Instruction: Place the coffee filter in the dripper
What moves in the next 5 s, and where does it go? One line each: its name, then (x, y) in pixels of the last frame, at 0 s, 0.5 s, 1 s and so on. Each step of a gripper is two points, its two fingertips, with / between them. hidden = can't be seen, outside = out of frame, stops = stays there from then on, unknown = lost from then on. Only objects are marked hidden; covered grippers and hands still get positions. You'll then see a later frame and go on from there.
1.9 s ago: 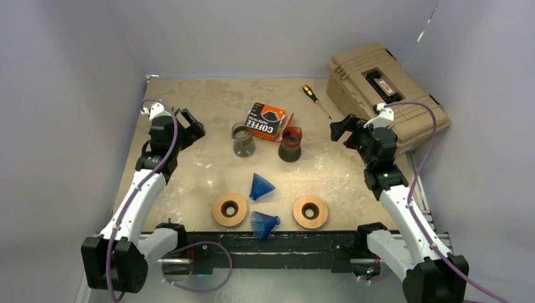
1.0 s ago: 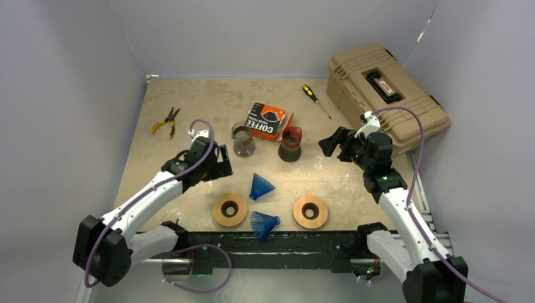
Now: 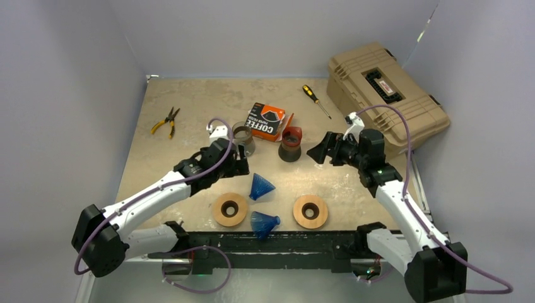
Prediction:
orange coffee filter box: (267, 121) (267, 121) (267, 121) (266, 122) (253, 120) (246, 119) stops
dark carafe with red rim: (290, 144) (290, 144) (290, 144) (290, 144) (290, 144) (290, 144) (290, 144) (290, 144) (296, 144) (315, 142) (325, 142)
robot's left gripper: (221, 167)/(247, 165) (212, 146)/(237, 144) (189, 142)/(216, 138) (187, 150)/(213, 148) (188, 147)/(214, 145) (196, 145)/(221, 143) (208, 143)/(231, 141) (214, 140)/(236, 135) (217, 138)/(237, 133) (219, 136)/(239, 131) (226, 136)/(239, 132)
robot's right gripper: (308, 152)/(325, 152) (292, 134)/(310, 133) (278, 105)/(296, 106) (270, 114)/(287, 117) (251, 114)/(265, 117) (252, 106)/(270, 107) (280, 104)/(301, 104) (295, 127)/(309, 126) (303, 133)/(305, 133) (327, 132)/(327, 132) (324, 119)/(347, 122)

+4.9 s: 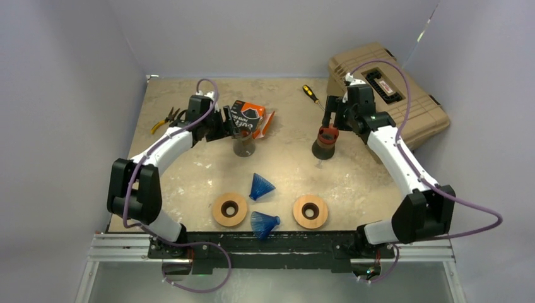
clear glass carafe: (243, 140) (254, 142) (281, 146) stops
wooden ring holder: (229, 209) (229, 209) (229, 209) (229, 209) (229, 209) (229, 209) (229, 209) (229, 209) (230, 209) (236, 202) (250, 174)
robot's left gripper: (224, 136)/(239, 132) (245, 136)/(254, 134) (273, 142)/(281, 141) (262, 134)/(280, 132) (223, 142)/(247, 141) (202, 190)/(226, 182) (201, 208)/(221, 197) (206, 214)/(224, 205) (213, 215)/(226, 211) (220, 208)/(230, 205) (234, 175)/(245, 174)
robot's right gripper: (324, 121)/(346, 124) (319, 117)/(342, 118) (315, 117)/(338, 118) (314, 114)/(336, 115) (312, 125)/(333, 125) (310, 129)/(331, 129) (308, 135)/(328, 134) (306, 137)/(326, 136) (306, 136)/(325, 136) (303, 141)/(321, 140) (297, 145)/(310, 142)

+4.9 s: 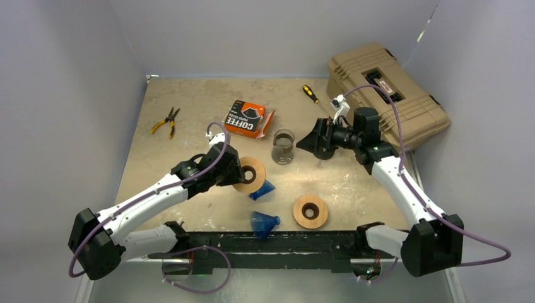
wooden ring holder: (248, 175) (259, 166) (265, 162) (268, 160) (269, 158) (270, 161) (275, 159) (279, 156) (281, 154) (280, 140) (281, 133)
robot's left gripper: (233, 177)/(243, 176) (249, 165)/(258, 164) (252, 163)/(262, 162) (256, 161)/(265, 160) (257, 159)/(266, 158) (252, 157)/(273, 156) (256, 151)/(276, 155) (263, 144)/(277, 155) (266, 142)/(281, 142) (230, 143)/(255, 143) (209, 148)/(236, 153)
robot's right gripper: (297, 144)/(311, 142) (282, 158)/(289, 152) (274, 160)/(283, 157) (274, 159)/(282, 158) (276, 158)/(276, 158) (276, 160)/(277, 160) (281, 158)/(282, 158) (286, 155)/(287, 155) (288, 154)/(289, 154) (287, 138)/(288, 138) (287, 126)/(288, 126)

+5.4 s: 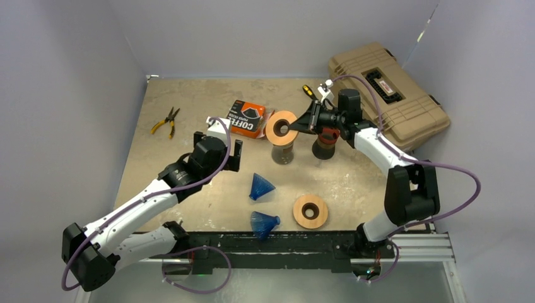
robot's left gripper: (211, 148)/(238, 154) (211, 148)/(238, 155) (212, 149)/(238, 155) (215, 150)/(241, 157) (225, 153)/(250, 159) (253, 143)/(272, 144) (273, 138)/(287, 138) (266, 138)/(284, 139) (237, 141)/(259, 143) (233, 168)/(254, 165) (244, 178)/(264, 175)
robot's right gripper: (289, 127)/(290, 127) (288, 131)/(289, 132) (289, 131)/(293, 134) (290, 130)/(298, 134) (294, 122)/(308, 126) (300, 118)/(316, 121) (306, 117)/(324, 120) (309, 118)/(328, 120) (310, 123)/(328, 124) (306, 133)/(324, 133) (305, 135)/(322, 136)

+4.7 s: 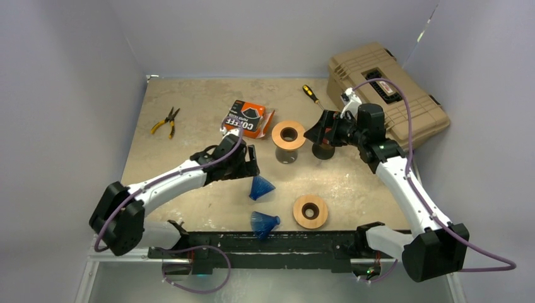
blue cone dripper: (261, 187) (260, 187) (258, 188) (256, 190) (259, 193) (263, 200) (266, 205) (266, 210) (265, 214) (263, 203) (261, 190)
robot's left gripper: (238, 174)/(259, 171) (244, 178)/(263, 176) (247, 176)/(258, 174) (249, 175)/(253, 175) (251, 170)/(252, 170) (247, 166)/(252, 166) (230, 169)/(237, 168) (225, 172)/(239, 169) stops
robot's right gripper: (305, 134)/(323, 135) (305, 135)/(322, 136) (304, 137)/(322, 138) (304, 136)/(321, 137) (304, 137)/(321, 138) (301, 145)/(317, 142) (276, 172)/(289, 165) (265, 195)/(277, 189) (260, 203)/(268, 201) (258, 195)/(260, 194) (257, 182)/(257, 182)

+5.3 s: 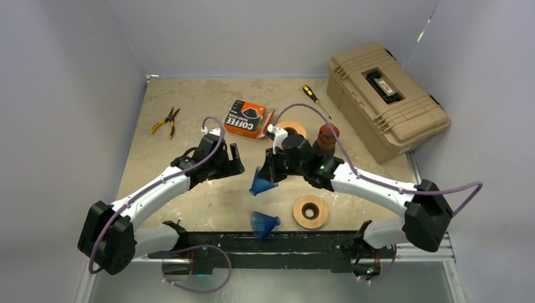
blue cone dripper: (262, 182) (263, 173) (268, 155) (273, 141) hidden hidden hidden hidden hidden hidden hidden
robot's left gripper: (225, 173)/(243, 169) (223, 168)/(245, 163) (214, 156)/(238, 152) (202, 154)/(228, 153) (199, 155)/(226, 155) (193, 157)/(220, 157) stops
robot's right gripper: (258, 175)/(258, 175) (260, 169)/(260, 168) (265, 150)/(265, 150) (275, 117)/(275, 117) (287, 99)/(287, 99) (283, 107)/(283, 107) (284, 118)/(284, 118) (284, 119)/(284, 119) (282, 123)/(282, 123) (281, 126)/(285, 124) (272, 129)/(281, 125)

